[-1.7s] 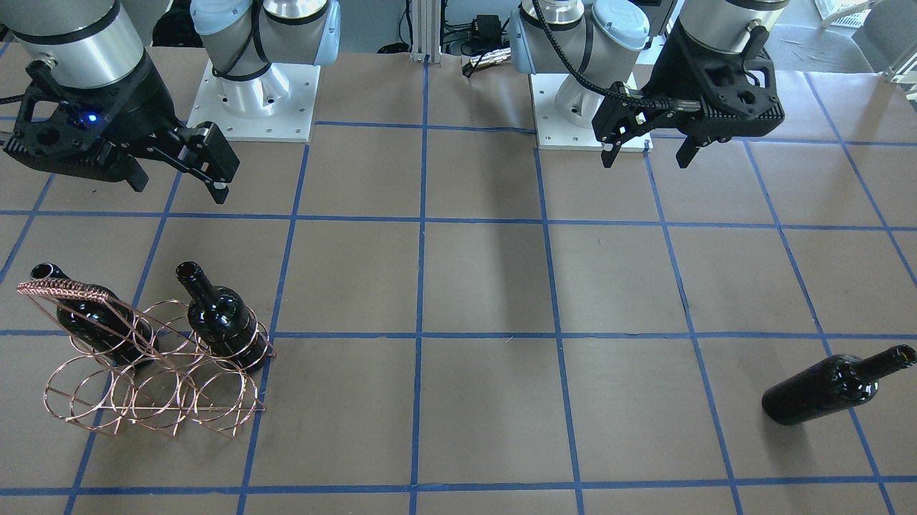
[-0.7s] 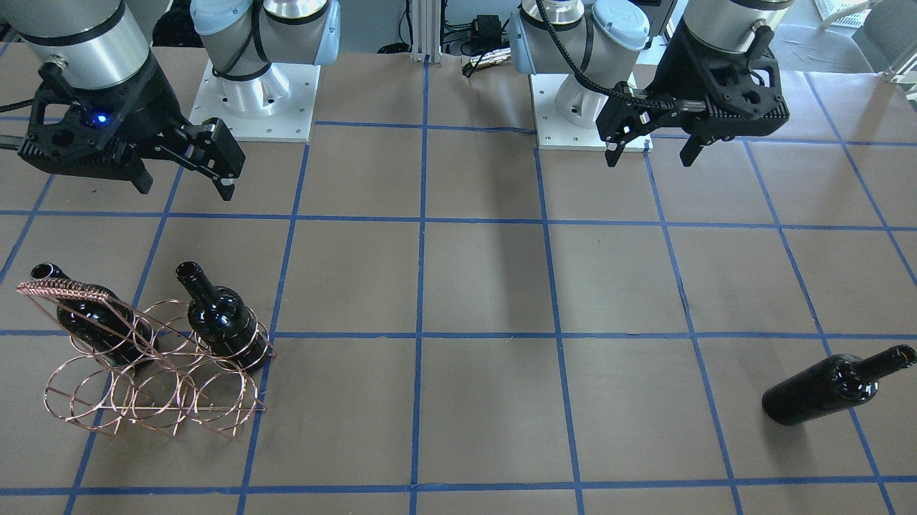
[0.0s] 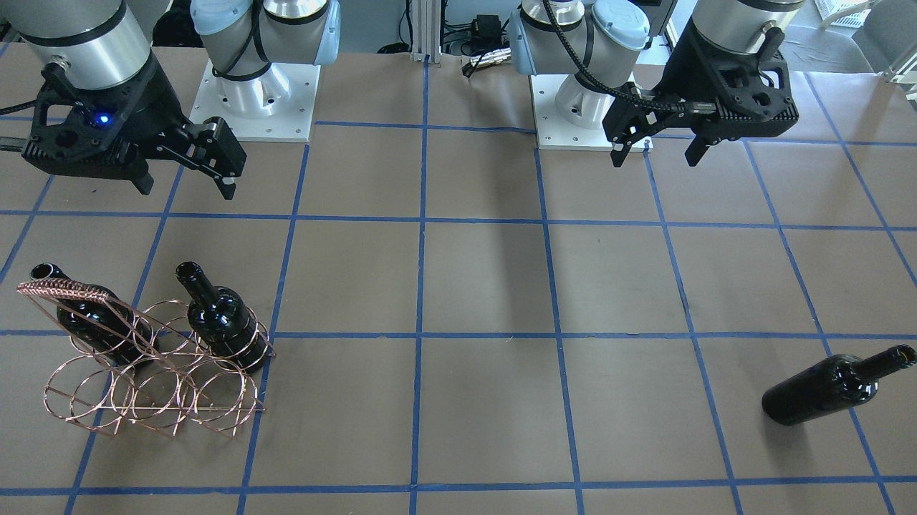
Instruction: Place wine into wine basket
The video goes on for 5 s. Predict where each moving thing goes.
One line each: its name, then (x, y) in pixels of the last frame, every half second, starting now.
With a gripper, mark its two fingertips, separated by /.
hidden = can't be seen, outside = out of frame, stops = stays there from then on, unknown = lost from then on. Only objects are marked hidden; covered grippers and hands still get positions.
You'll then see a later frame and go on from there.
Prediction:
robot's left gripper: (685, 161)/(617, 162) (701, 158)/(633, 161) (756, 167)/(689, 174) (871, 233)/(802, 235) outside/(882, 292) outside/(881, 333) outside/(863, 361) (910, 369)/(858, 365) (893, 368)/(852, 364) (887, 369)/(855, 366) (882, 370)/(861, 368)

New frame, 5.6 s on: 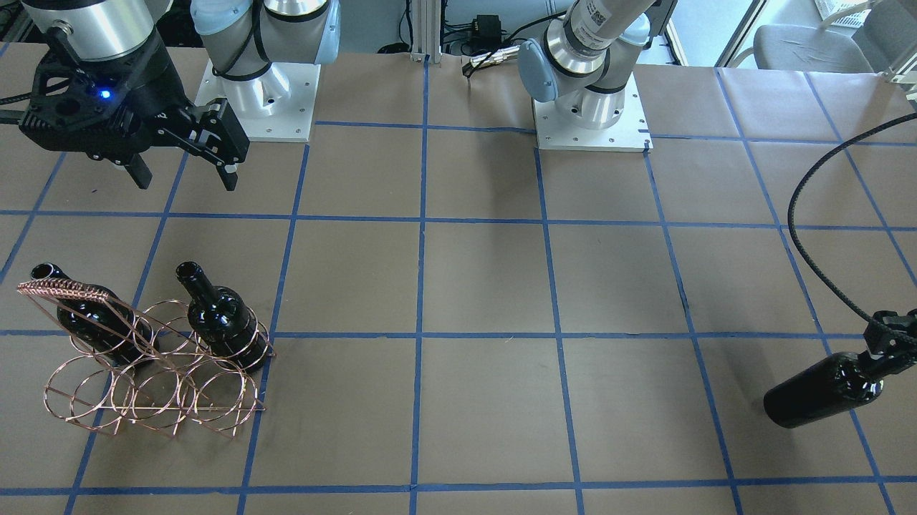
dark wine bottle: (832, 388) (755, 384) (665, 350) (574, 311) (546, 292) (525, 275) (510, 263) (505, 260) stops
robot's left gripper: (885, 367)/(862, 364) (817, 360)/(792, 359) (692, 325)/(668, 325) (602, 280)/(579, 280) (551, 249)/(529, 249) (536, 240)/(515, 240) (532, 239)/(511, 239) (527, 237)/(506, 237) (539, 234)/(495, 233) (556, 224)/(494, 222) (653, 224)/(581, 222)

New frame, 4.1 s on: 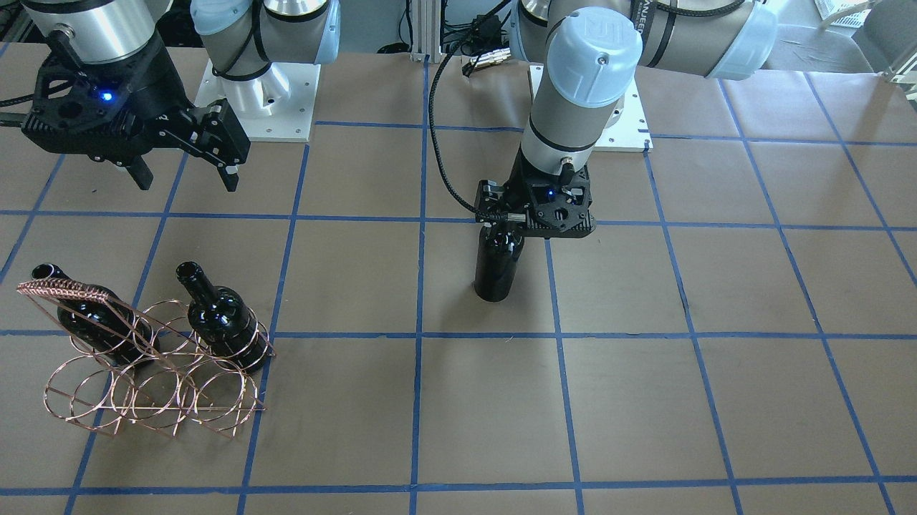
robot's left gripper: (542, 233)/(493, 232) (563, 223)/(498, 220) (669, 226)/(597, 224) (729, 217)/(654, 216) (749, 205)/(674, 207) (752, 193)/(676, 195) (752, 189)/(676, 191) (750, 189)/(675, 190) (750, 185)/(675, 186) stops
robot's right gripper: (233, 185)/(153, 183) (234, 185)/(153, 183) (233, 186)/(152, 186) (260, 203)/(183, 200) (383, 226)/(310, 214) (482, 237)/(417, 218) (537, 243)/(477, 223) (538, 237)/(481, 217) (533, 229)/(484, 212) (531, 228)/(489, 214) (520, 228)/(500, 221)

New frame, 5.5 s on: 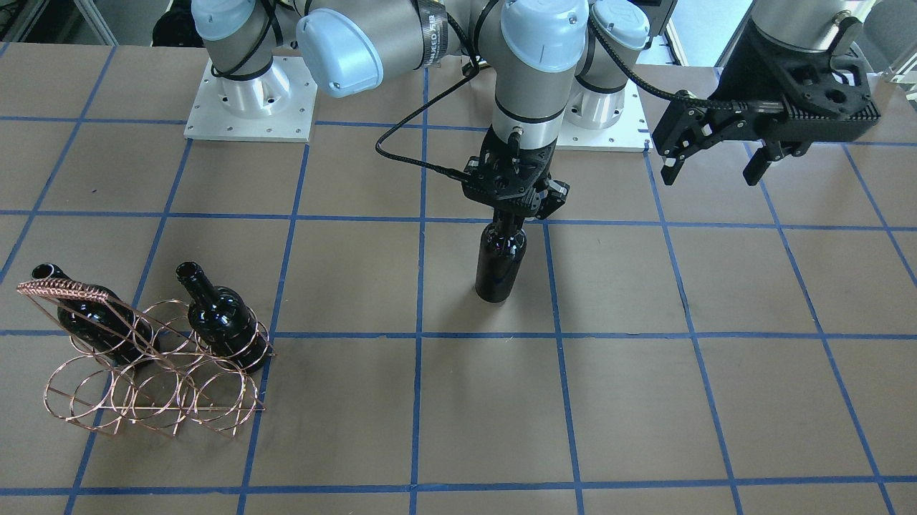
dark wine bottle: (500, 256) (408, 233) (316, 210) (218, 194) (143, 206) (127, 250) (121, 282) (131, 292) (141, 303) (146, 311) (151, 317)
robot's left gripper: (743, 181)/(668, 180) (743, 181)/(668, 180) (744, 180)/(669, 180) (741, 178)/(667, 177) (720, 172)/(648, 171) (689, 165)/(621, 164) stops
robot's right gripper: (518, 225)/(499, 218) (473, 209)/(451, 202) (359, 175)/(336, 172) (204, 147)/(177, 147) (122, 148)/(92, 149) (90, 191)/(58, 193) (93, 235)/(62, 237) (100, 247)/(69, 250) (108, 257)/(79, 261) (129, 278)/(102, 282) (132, 288)/(100, 293)

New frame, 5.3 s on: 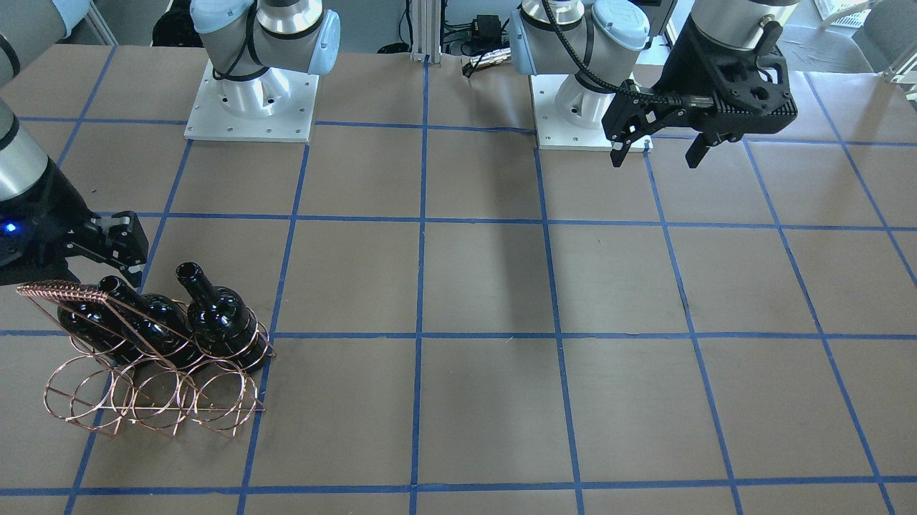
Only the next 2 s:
robot's right gripper: (135, 260)/(63, 269) (135, 128)/(39, 132) (182, 112)/(91, 115) (252, 123)/(170, 118) (262, 131)/(184, 124)

